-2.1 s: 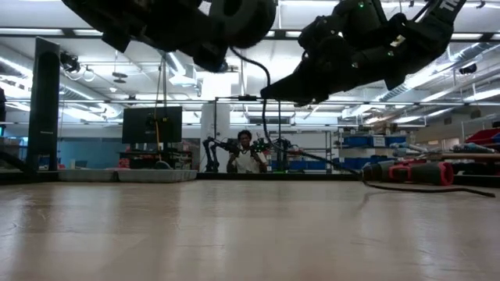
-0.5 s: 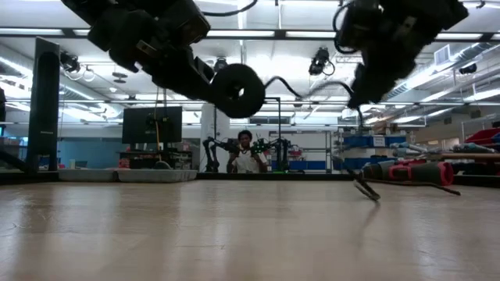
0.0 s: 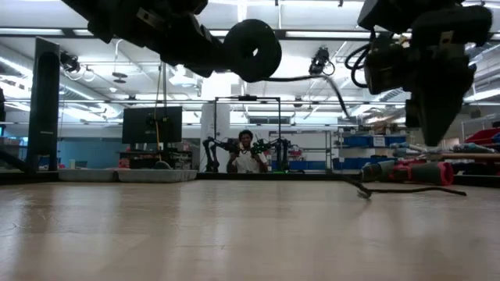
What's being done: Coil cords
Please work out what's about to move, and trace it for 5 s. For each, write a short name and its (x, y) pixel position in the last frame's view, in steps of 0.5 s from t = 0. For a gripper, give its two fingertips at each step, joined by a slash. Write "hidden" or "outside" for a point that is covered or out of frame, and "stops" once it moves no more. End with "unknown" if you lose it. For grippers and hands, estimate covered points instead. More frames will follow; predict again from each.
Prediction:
black cord spool: (252, 51) (253, 35) (257, 28) (260, 23) (263, 12) (264, 11) (264, 10) (264, 8) (263, 3) (257, 9) (251, 42)
black cord: (350, 156) (348, 160) (348, 159) (348, 158) (349, 155) (350, 154) (350, 154) (353, 153) (357, 151) (345, 152) (324, 161)
robot's left gripper: (236, 65)/(236, 65) (233, 49)/(233, 49) (240, 42)/(240, 42) (243, 40)/(243, 40) (250, 28)/(250, 28) (251, 24)/(251, 24) (250, 26)/(250, 26) (249, 18)/(249, 18) (247, 14)/(247, 14) (236, 17)/(236, 17) (231, 62)/(231, 62)
robot's right gripper: (434, 139)/(432, 144) (402, 116)/(396, 132) (295, 24)/(292, 41) (319, 73)/(316, 85) (336, 65)/(327, 75) (334, 113)/(326, 117) (332, 122)/(327, 124) (330, 122)/(330, 123) (336, 121)/(335, 121) (296, 111)/(296, 111) (282, 101)/(282, 101)

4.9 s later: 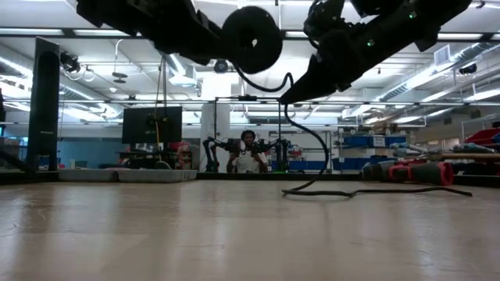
black cord spool: (252, 40) (247, 53) (242, 63) (235, 77) (218, 101) (222, 95) (228, 83) (231, 79) (234, 74) (238, 66) (241, 52)
black cord: (326, 161) (315, 162) (311, 162) (303, 158) (296, 155) (310, 164) (315, 169) (316, 171) (316, 170) (317, 168) (319, 166)
robot's left gripper: (233, 55)/(233, 55) (229, 67)/(229, 67) (224, 77)/(224, 77) (219, 89)/(219, 89) (205, 129)/(205, 129) (214, 122)/(214, 122) (226, 104)/(226, 104) (227, 103)/(227, 103) (227, 102)/(227, 102) (233, 95)/(233, 95) (242, 74)/(242, 74)
robot's right gripper: (282, 101)/(282, 101) (275, 92)/(275, 92) (272, 89)/(272, 89) (266, 82)/(266, 83) (262, 74)/(262, 75) (270, 95)/(270, 95) (269, 137)/(269, 137) (268, 137)/(268, 137) (268, 137)/(268, 137) (269, 139)/(269, 140) (276, 151)/(277, 153)

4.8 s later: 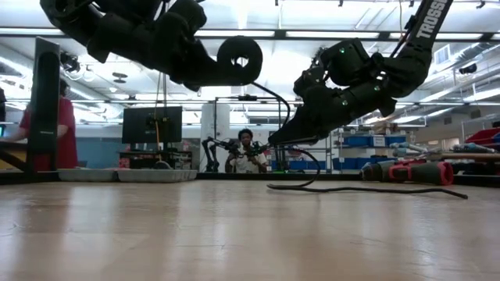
black cord spool: (240, 61) (242, 38) (244, 15) (246, 15) (248, 30) (261, 36) (270, 39) (270, 43) (270, 44) (270, 45) (267, 52)
black cord: (318, 167) (321, 164) (324, 162) (322, 164) (318, 168) (314, 172) (312, 174) (312, 175) (311, 176) (310, 178) (308, 181)
robot's left gripper: (241, 82)/(241, 82) (247, 41)/(247, 41) (248, 24)/(248, 24) (252, 31)/(252, 31) (251, 53)/(251, 53) (263, 63)/(263, 63) (274, 55)/(274, 55) (272, 63)/(272, 63) (272, 64)/(272, 64) (271, 66)/(271, 66) (270, 70)/(270, 70)
robot's right gripper: (270, 140)/(270, 142) (307, 173)/(308, 178) (305, 108)/(304, 114) (289, 60)/(287, 67) (282, 40)/(281, 47) (281, 18)/(280, 26) (280, 18)/(279, 26) (281, 32)/(280, 39) (281, 33)/(280, 41) (281, 23)/(279, 32) (272, 45)/(271, 52)

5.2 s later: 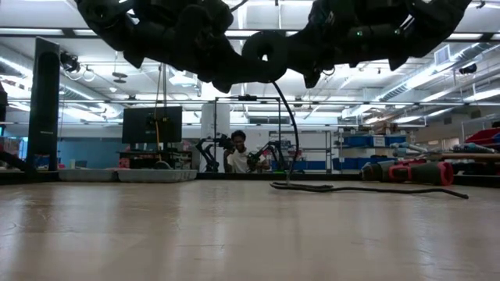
black cord spool: (265, 57) (264, 58) (263, 61) (263, 63) (266, 62) (269, 65) (269, 70) (269, 68) (270, 69) (272, 71) (252, 84)
black cord: (307, 182) (306, 182) (306, 183) (306, 183) (302, 180) (299, 178) (298, 177) (298, 177) (298, 177) (298, 177) (295, 179)
robot's left gripper: (268, 75)/(268, 75) (268, 77)/(268, 77) (268, 79)/(268, 79) (264, 84)/(264, 81) (246, 71)/(245, 67) (245, 72)/(245, 68) (249, 58)/(249, 52) (258, 64)/(260, 60) (262, 64)/(263, 63) (263, 68)/(263, 68) (245, 78)/(245, 78)
robot's right gripper: (269, 51)/(268, 58) (267, 53)/(266, 60) (266, 58)/(266, 59) (266, 60)/(266, 60) (270, 56)/(270, 56) (271, 60)/(271, 61) (271, 65)/(271, 66) (270, 60)/(270, 61) (270, 60)/(270, 61) (269, 51)/(269, 58) (283, 35)/(282, 45)

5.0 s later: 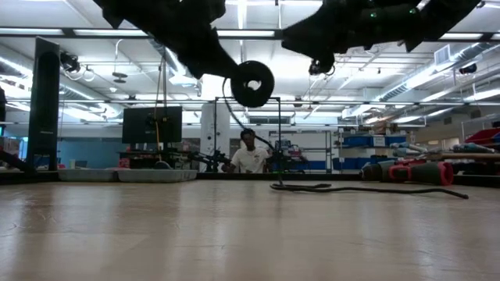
black cord spool: (252, 84) (258, 61) (262, 43) (265, 40) (268, 35) (271, 29) (263, 38) (241, 72) (232, 82) (242, 73) (257, 65)
black cord: (295, 179) (295, 176) (295, 173) (296, 173) (297, 172) (298, 171) (301, 171) (315, 158) (330, 152) (333, 160) (328, 174)
robot's left gripper: (245, 78)/(245, 78) (244, 47)/(244, 47) (250, 40)/(250, 40) (255, 34)/(255, 34) (257, 29)/(257, 29) (261, 22)/(261, 22) (253, 27)/(253, 27) (229, 71)/(229, 71) (220, 79)/(220, 79) (231, 55)/(231, 55) (242, 47)/(242, 47)
robot's right gripper: (283, 35)/(282, 45) (286, 75)/(282, 83) (272, 106)/(268, 113) (269, 114)/(265, 117) (267, 114)/(263, 115) (267, 120)/(266, 120) (264, 119)/(264, 119) (288, 93)/(288, 93) (332, 109)/(331, 110) (411, 137)/(407, 145) (304, 57)/(302, 64)

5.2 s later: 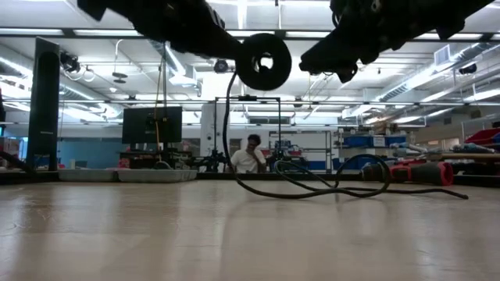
black cord spool: (263, 62) (277, 87) (279, 106) (278, 101) (278, 93) (272, 75) (270, 69) (270, 72) (267, 78) (255, 83) (248, 76)
robot's left gripper: (253, 57)/(253, 57) (274, 90)/(274, 90) (276, 94)/(276, 94) (256, 78)/(256, 75) (242, 85)/(242, 81) (248, 74)/(248, 69) (250, 71)/(250, 67) (260, 71)/(260, 70) (258, 79)/(258, 79) (244, 86)/(244, 86) (230, 61)/(230, 61)
robot's right gripper: (303, 60)/(301, 66) (292, 90)/(291, 94) (290, 109)/(290, 109) (291, 104)/(291, 104) (290, 96)/(290, 96) (284, 82)/(284, 82) (281, 74)/(281, 74) (280, 72)/(280, 73) (280, 68)/(280, 73) (300, 48)/(299, 54) (297, 79)/(293, 84)

